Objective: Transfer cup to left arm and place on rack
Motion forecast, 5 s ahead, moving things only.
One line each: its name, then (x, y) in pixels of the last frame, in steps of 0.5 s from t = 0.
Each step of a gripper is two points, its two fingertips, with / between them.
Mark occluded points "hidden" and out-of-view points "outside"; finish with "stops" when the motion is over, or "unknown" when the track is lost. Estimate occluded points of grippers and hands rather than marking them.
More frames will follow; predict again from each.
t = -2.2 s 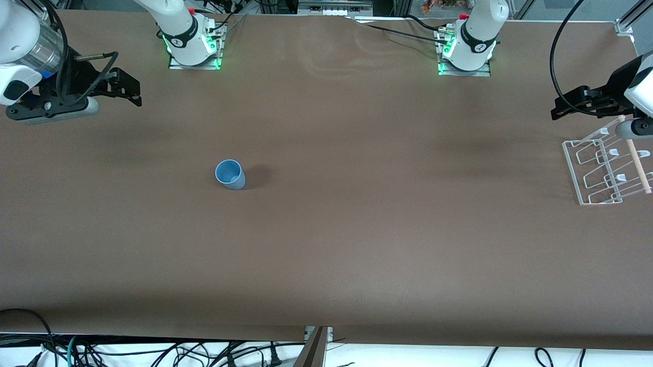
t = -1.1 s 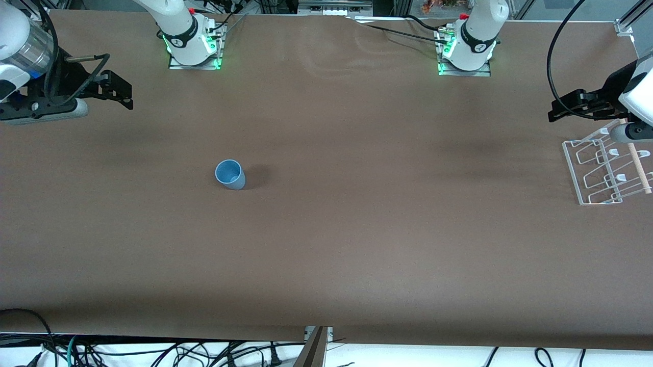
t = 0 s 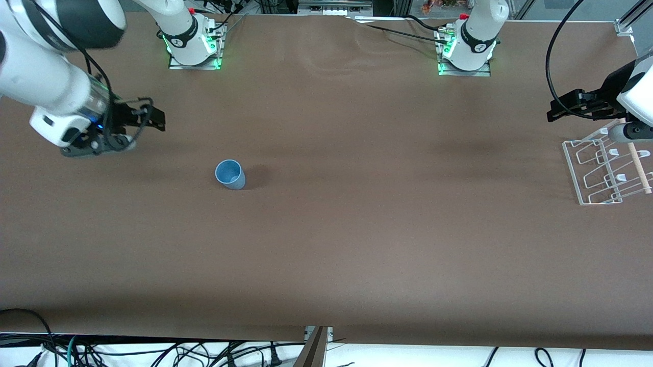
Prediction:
blue plastic cup: (231, 174) (231, 174) (231, 174) (231, 174) (231, 174) (238, 171) (275, 163) (329, 163) (364, 174) (380, 178) (382, 178)
robot's left gripper: (549, 117)/(590, 115) (547, 117)/(588, 116) (541, 119)/(581, 118) (532, 118)/(573, 119) (520, 117)/(558, 126) (511, 113)/(540, 137) (499, 117)/(517, 150) (471, 126)/(481, 163) (453, 137)/(456, 175) (428, 143)/(432, 181) (413, 158)/(420, 196)
robot's right gripper: (127, 134)/(163, 129) (174, 159)/(204, 155) (193, 166)/(221, 163) (202, 171)/(227, 169) (211, 173)/(231, 171) (227, 170)/(228, 170) (257, 158)/(258, 159) (321, 153)/(322, 154) (365, 157)/(365, 159) (378, 161)/(378, 163) (378, 161)/(379, 163)

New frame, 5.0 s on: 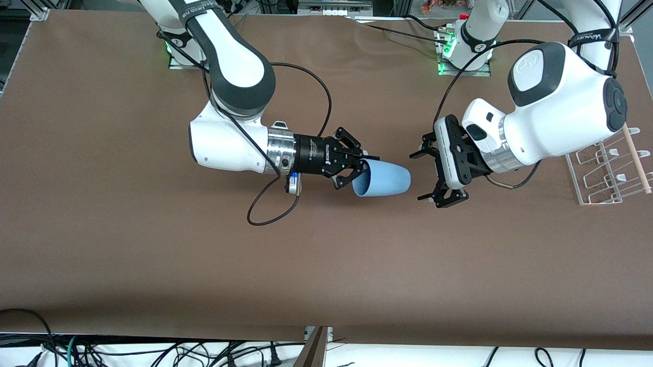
blue plastic cup: (382, 178) (382, 178) (382, 178) (382, 178) (383, 179) (432, 180) (521, 175) (584, 154) hidden hidden hidden
robot's left gripper: (413, 159)/(420, 197) (400, 160)/(410, 198) (389, 163)/(398, 200) (386, 168)/(393, 195) (386, 168)/(394, 194) (428, 164)/(437, 191) (530, 161)/(542, 185) (612, 130)/(628, 152) outside outside outside
robot's right gripper: (378, 161)/(379, 163) (378, 161)/(379, 163) (378, 161)/(378, 163) (377, 162)/(378, 164) (374, 160)/(375, 172) (336, 158)/(338, 198) (299, 139)/(307, 177) (227, 101)/(243, 130) (140, 94)/(169, 101) (98, 123)/(137, 120) (111, 125)/(151, 120)

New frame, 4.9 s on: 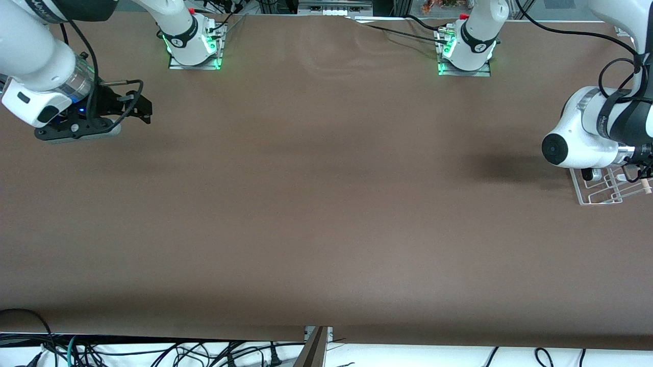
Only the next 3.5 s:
blue plastic cup: hidden hidden (640, 150) (633, 153) (617, 157) (596, 160) stops
robot's left gripper: outside outside (652, 139)/outside (647, 140)/(652, 162) (645, 139)/(652, 166) (648, 135)/outside (634, 129)/outside (592, 126)/(639, 145)
robot's right gripper: (108, 125)/(147, 121) (105, 124)/(145, 120) (96, 130)/(137, 124) (92, 133)/(132, 129) stops

